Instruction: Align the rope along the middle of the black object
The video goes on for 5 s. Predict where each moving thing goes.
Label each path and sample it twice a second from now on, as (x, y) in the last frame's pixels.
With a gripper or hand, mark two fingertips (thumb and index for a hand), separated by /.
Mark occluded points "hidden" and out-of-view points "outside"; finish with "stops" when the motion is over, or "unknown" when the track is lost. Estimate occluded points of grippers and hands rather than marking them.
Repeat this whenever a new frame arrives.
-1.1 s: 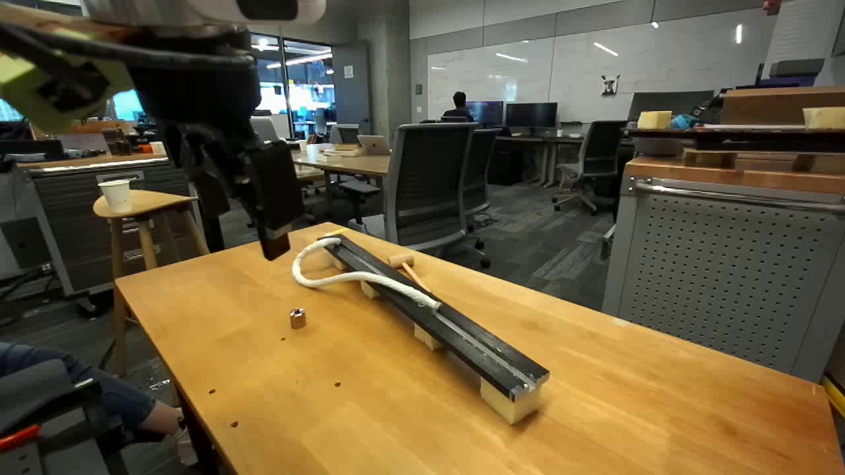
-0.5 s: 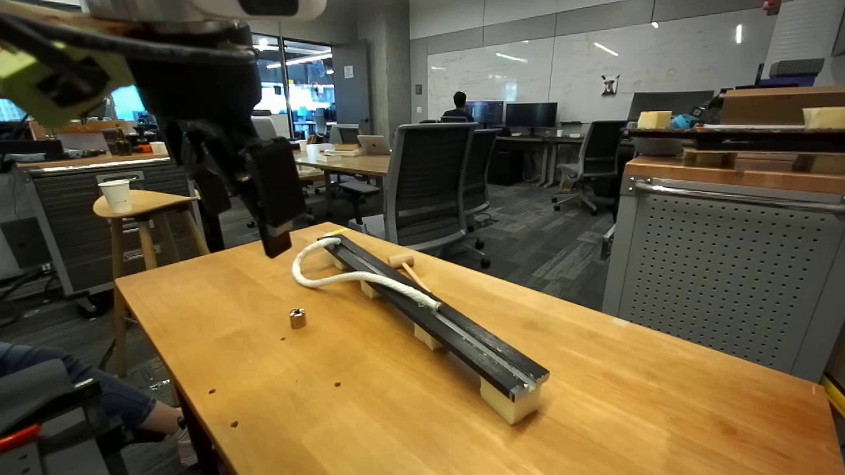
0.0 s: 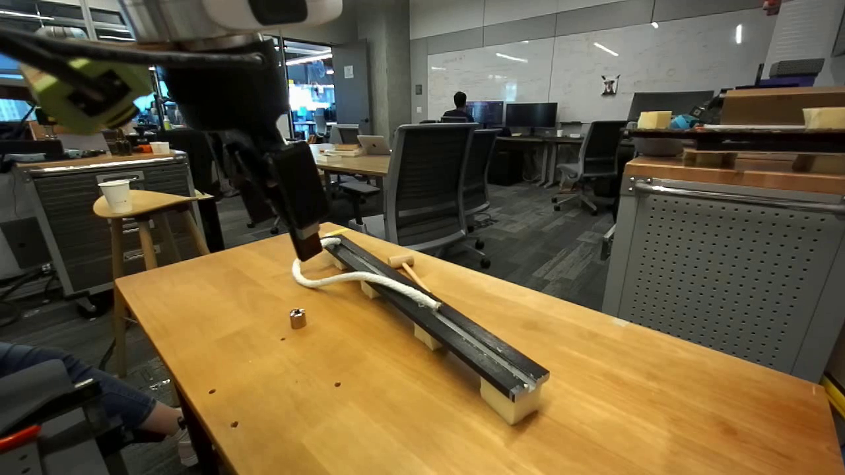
white rope: (349, 274) (349, 274) (349, 274) (349, 274) (349, 274) (349, 274) (349, 274) (349, 274) (365, 283) (385, 293) (405, 302)
human hand: outside outside (16, 270)/(50, 281) (47, 266)/(81, 279) (56, 272)/(87, 290) (60, 283)/(87, 300) (62, 285)/(86, 303) (61, 286)/(84, 303) (54, 300)/(69, 319) (46, 317)/(52, 339) (41, 332)/(37, 357)
gripper: (311, 256)/(265, 224) (340, 275)/(312, 246) (389, 268)/(370, 247) (426, 273)/(413, 252) (423, 274)/(418, 256) (424, 286)/(426, 268) (423, 300)/(428, 280) (426, 306)/(430, 292) (431, 301)/(432, 298) (457, 313)/(459, 311) (492, 341)/(495, 338)

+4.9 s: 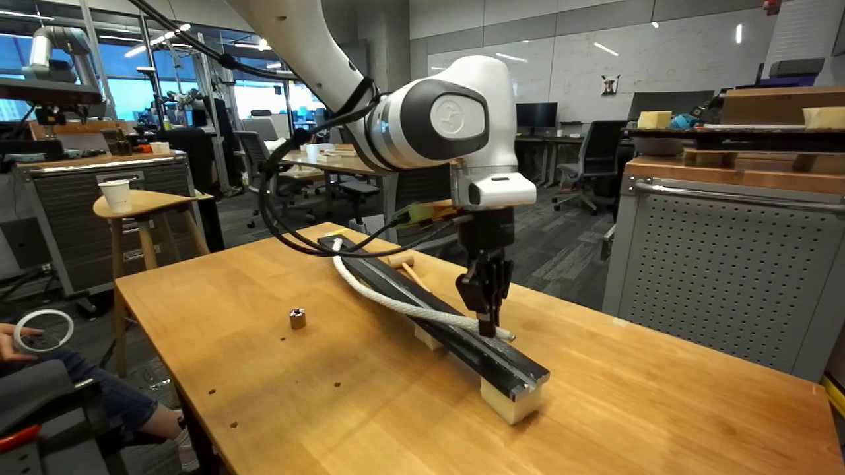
white rope: (403, 302) (421, 299) stops
human hand: (40, 331)/(37, 356) (47, 335)/(39, 362) (57, 339)/(45, 363) (54, 343)/(39, 367) (51, 348)/(33, 371) (48, 348)/(31, 372) (46, 347)/(29, 371) (50, 324)/(50, 347) (34, 288)/(63, 304) (25, 277)/(70, 287) (16, 274)/(63, 282)
gripper: (489, 336)/(492, 334) (500, 358)/(504, 356) (501, 354)/(505, 352) (500, 367)/(504, 365) (501, 367)/(506, 365) (500, 374)/(519, 367) (494, 375)/(536, 359) (499, 369)/(541, 353) (516, 321)/(547, 302) (519, 264)/(526, 244) (506, 244)/(499, 224)

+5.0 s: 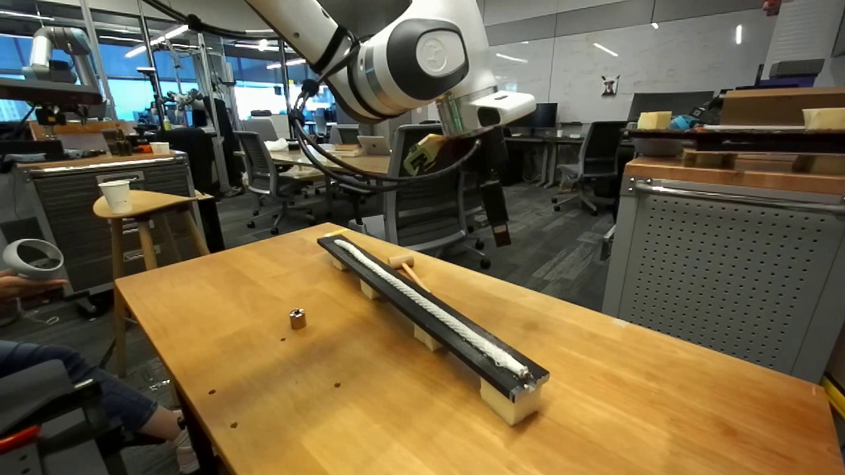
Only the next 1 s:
human hand: (16, 274)/(63, 282) (33, 272)/(72, 285) (32, 272)/(70, 286)
gripper: (506, 244)/(499, 224) (479, 247)/(462, 227) (460, 262)/(436, 245)

